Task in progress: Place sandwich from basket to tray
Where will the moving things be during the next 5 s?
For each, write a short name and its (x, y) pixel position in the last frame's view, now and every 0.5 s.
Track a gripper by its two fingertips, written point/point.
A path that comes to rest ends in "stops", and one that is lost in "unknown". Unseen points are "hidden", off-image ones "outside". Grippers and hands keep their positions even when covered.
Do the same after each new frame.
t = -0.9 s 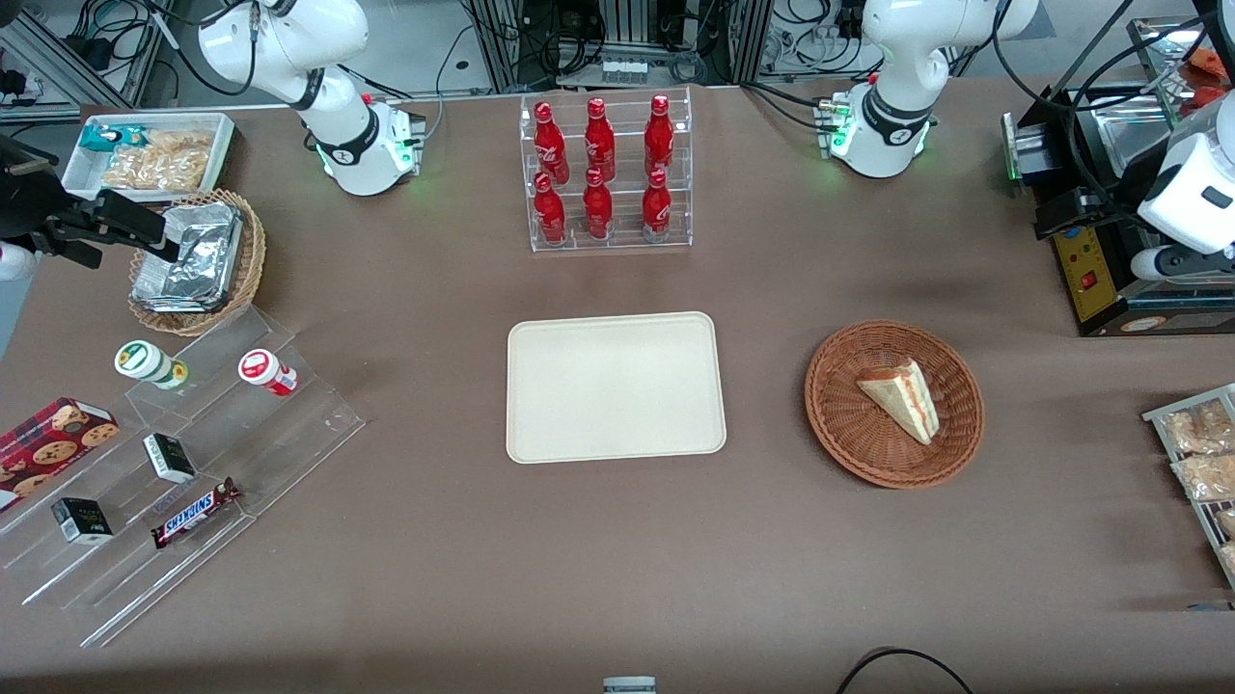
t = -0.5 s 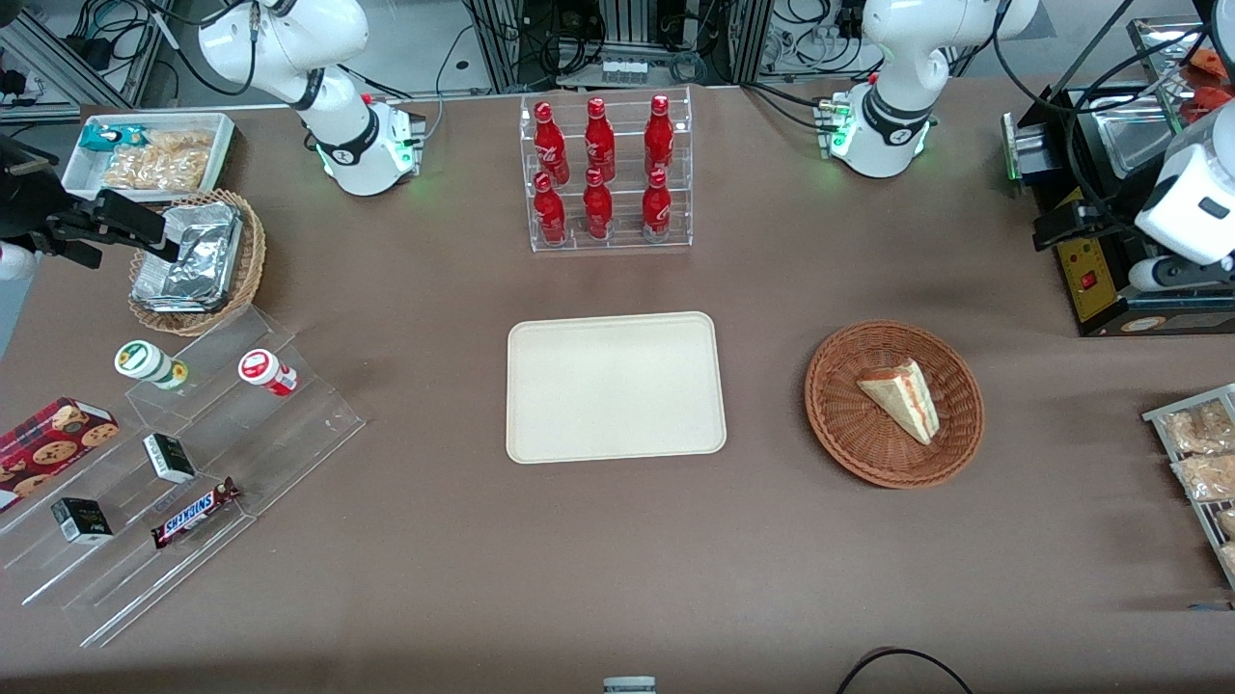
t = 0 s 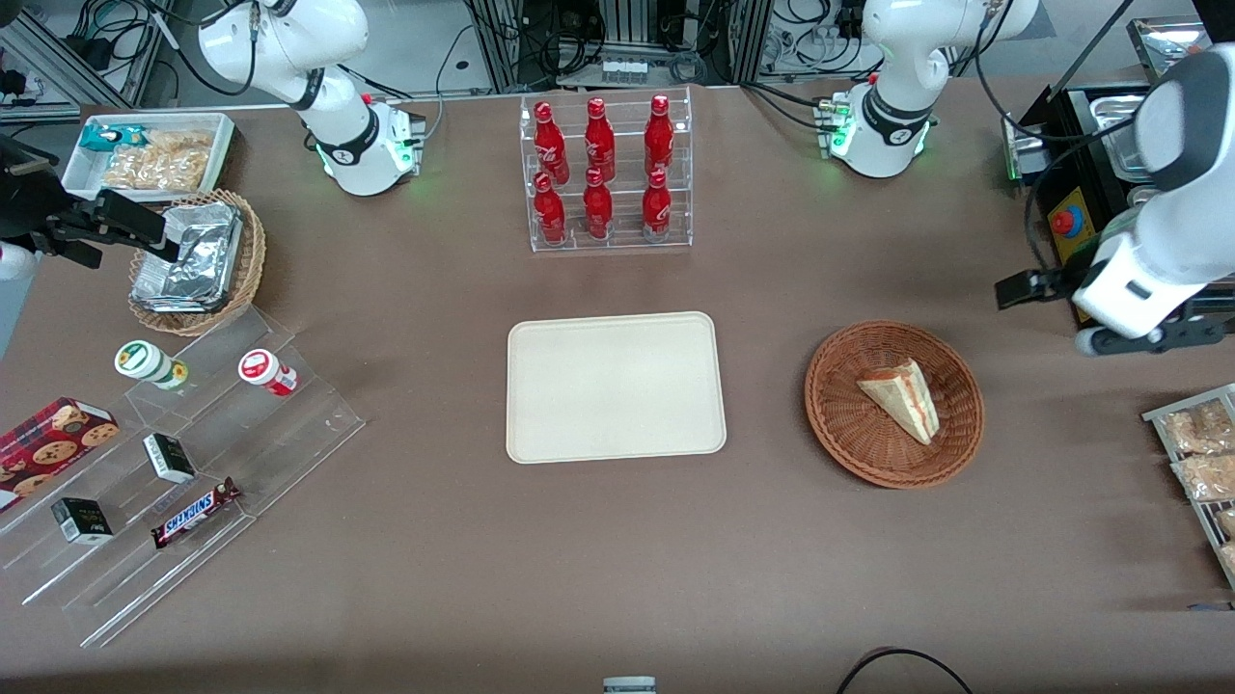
triangular sandwich: (901, 399) (901, 399) (901, 399) (901, 399) (901, 399) (902, 400) (882, 401) (797, 396) (712, 390) (643, 386) (629, 387)
gripper: (1002, 303)/(1071, 295) (956, 341)/(1016, 333) (915, 371)/(964, 346) (892, 393)/(932, 360) (886, 397)/(922, 362) (890, 394)/(910, 373) (889, 383)/(895, 377) (805, 346)/(813, 341) (707, 358)/(715, 355) (628, 357)/(635, 356) (619, 364)/(627, 362)

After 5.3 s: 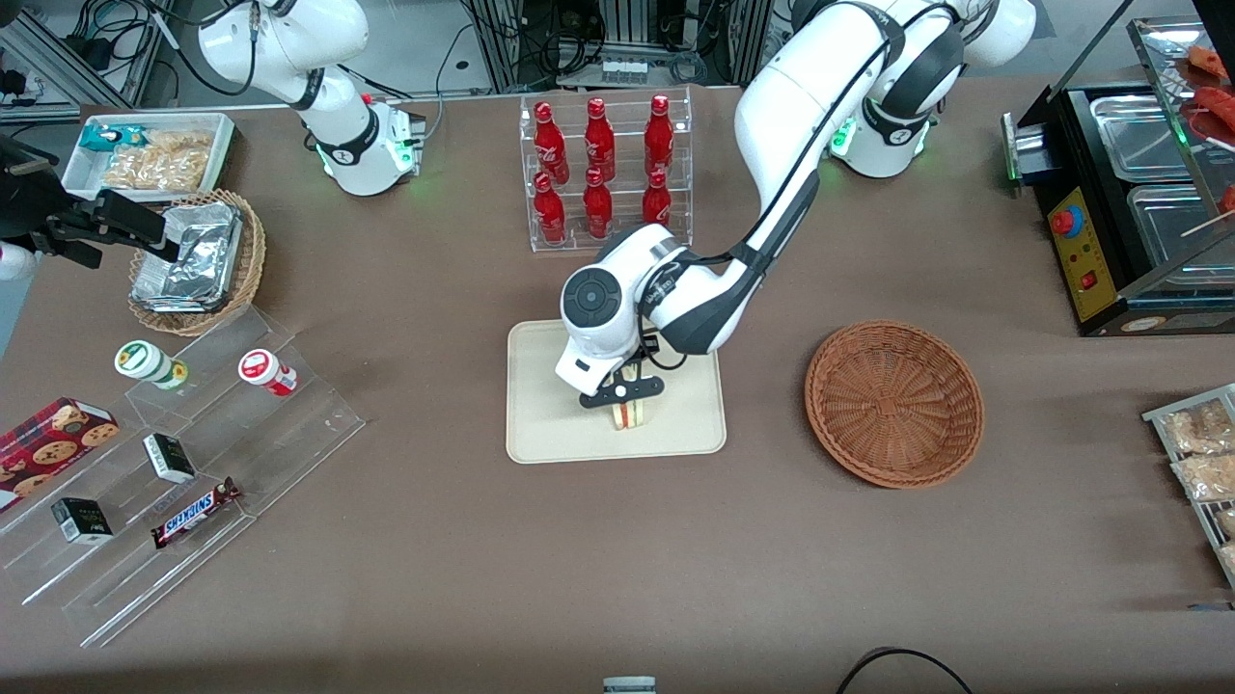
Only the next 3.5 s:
gripper: (618, 366)/(627, 364) (587, 367)/(632, 358) (636, 364)/(693, 351) (710, 365)/(769, 354) (821, 349)/(885, 343) (933, 309)/(1004, 306) (989, 273)/(1066, 266) (1028, 251)/(1107, 241)

